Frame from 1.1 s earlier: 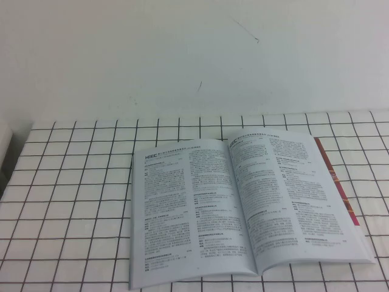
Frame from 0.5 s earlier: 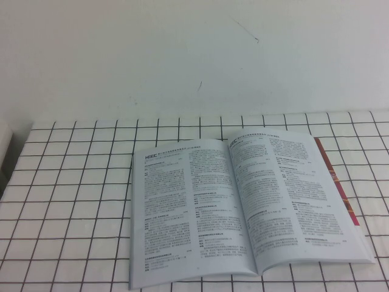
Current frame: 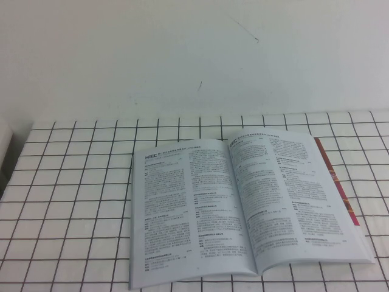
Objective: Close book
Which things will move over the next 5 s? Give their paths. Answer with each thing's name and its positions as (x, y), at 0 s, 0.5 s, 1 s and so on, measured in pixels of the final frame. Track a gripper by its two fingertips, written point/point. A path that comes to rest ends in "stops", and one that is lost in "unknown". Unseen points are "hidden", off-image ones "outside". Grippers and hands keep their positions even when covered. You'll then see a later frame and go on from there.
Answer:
paperback catalogue book: (243, 206) (243, 206) (243, 206) (243, 206) (243, 206) (243, 206) (243, 206) (244, 207) (248, 207) (256, 203) (263, 196)
left gripper: outside outside outside outside outside outside (91, 230)/(90, 221) (117, 224)/(115, 217) (130, 230)/(128, 223) (153, 222)/(152, 216) (188, 195)/(187, 188)
right gripper: outside outside outside outside outside outside (311, 189)/(303, 177) (275, 200)/(268, 190) (265, 209)/(258, 201) (268, 212)/(260, 204) (270, 210)/(262, 202)

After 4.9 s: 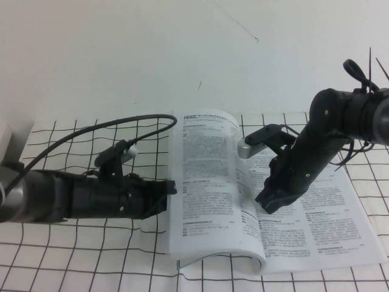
paperback catalogue book: (263, 198) (264, 189) (279, 186) (291, 192) (302, 198) (307, 201) stops
left gripper: (182, 206)/(181, 200) (215, 150)/(213, 144) (265, 139)/(264, 129) outside outside outside outside outside outside outside outside
right gripper: (269, 213)/(261, 205) (274, 196)/(266, 192) (366, 90)/(357, 75) outside outside outside outside outside outside outside outside

